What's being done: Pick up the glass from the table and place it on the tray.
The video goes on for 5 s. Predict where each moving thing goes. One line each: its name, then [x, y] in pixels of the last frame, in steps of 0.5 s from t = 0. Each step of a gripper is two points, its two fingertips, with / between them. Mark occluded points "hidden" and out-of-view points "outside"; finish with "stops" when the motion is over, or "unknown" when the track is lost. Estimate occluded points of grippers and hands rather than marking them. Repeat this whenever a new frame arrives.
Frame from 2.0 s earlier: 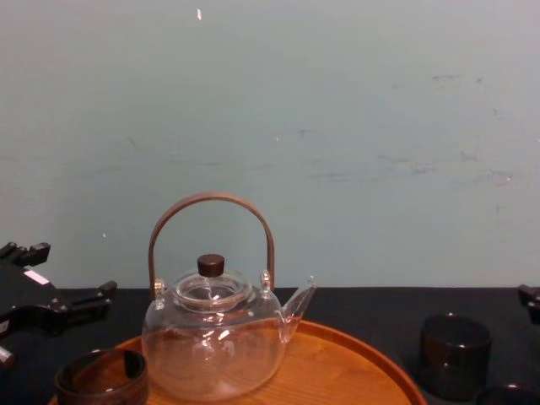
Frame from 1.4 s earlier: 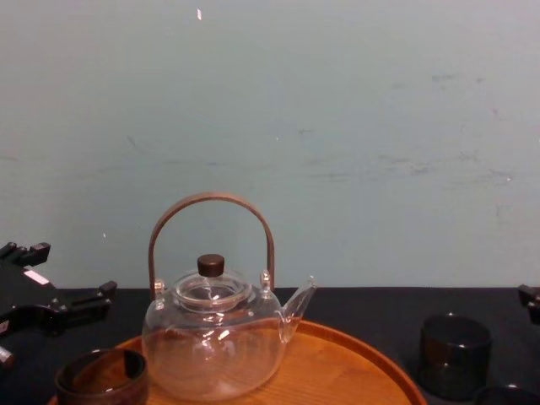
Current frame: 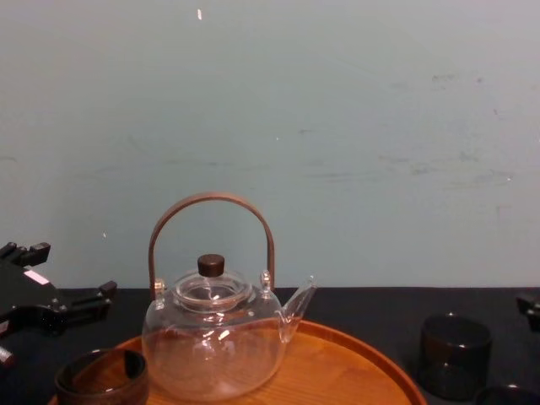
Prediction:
dark tinted glass: [509, 400] [509, 400] [508, 400] [501, 400] stops
right gripper: [520, 302]/[538, 274] [533, 329]/[538, 308] outside outside outside outside outside outside [494, 403]/[520, 403] [489, 403]/[515, 403] [489, 403]/[515, 403]

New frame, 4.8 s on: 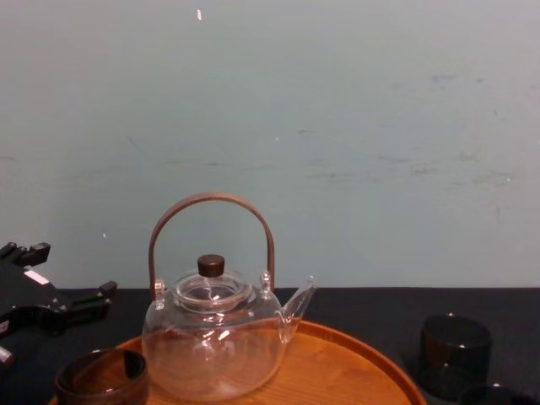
dark tinted glass: [498, 400] [498, 400] [502, 395] [496, 363] [444, 360] [382, 365] [339, 384] [317, 399] [310, 403] stops
right gripper: [489, 403]/[515, 403] [489, 403]/[515, 403] [491, 403]/[520, 385] [476, 373]/[515, 333] [422, 375]/[461, 325] [359, 387]/[397, 330] [313, 400]/[350, 356] [294, 403]/[329, 392] [291, 403]/[325, 403] stops

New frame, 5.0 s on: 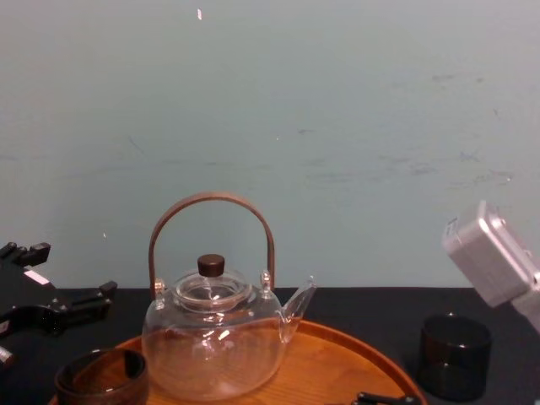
right gripper: [291, 403]/[327, 403] [291, 403]/[327, 403] [339, 403]/[373, 403] [394, 403]/[423, 403] [467, 390]/[502, 372] [506, 378]/[538, 348] [513, 373]/[538, 345] [501, 364]/[538, 338] [480, 364]/[528, 337] [458, 367]/[508, 339] [448, 364]/[497, 338]

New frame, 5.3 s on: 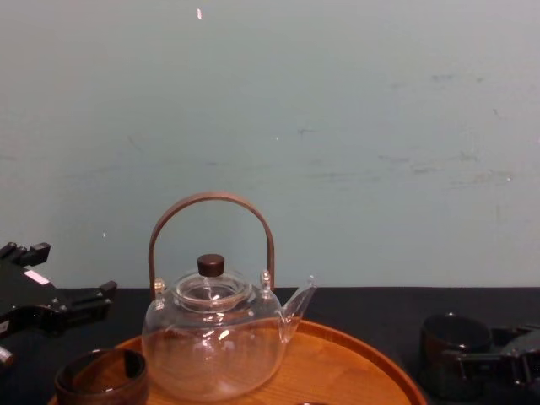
dark tinted glass: [455, 357] [453, 357] [451, 357] [450, 357] [450, 357] [450, 357] [450, 357] [454, 323] [445, 306] [412, 301] [368, 330]
right gripper: [444, 361]/[492, 337] [433, 359]/[481, 335] [422, 358]/[469, 334] [418, 357]/[465, 333] [418, 357]/[465, 333] [418, 357]/[465, 333] [418, 357]/[465, 333] [422, 324]/[469, 301] [414, 307]/[461, 282] [380, 304]/[424, 273] [338, 336]/[378, 299]

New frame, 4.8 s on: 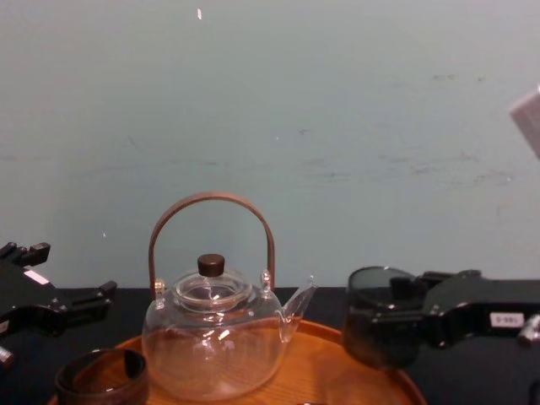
dark tinted glass: [381, 318] [348, 348] [339, 362] [342, 365] [345, 367] [348, 370] [348, 373] stops
right gripper: [352, 323]/[393, 289] [318, 355]/[356, 315] [310, 375]/[348, 330] [312, 376]/[351, 332] [315, 376]/[354, 335] [317, 378]/[357, 337] [317, 380]/[358, 338] [317, 382]/[359, 338] [335, 383]/[375, 338] [377, 384]/[413, 337] [427, 355]/[465, 315]

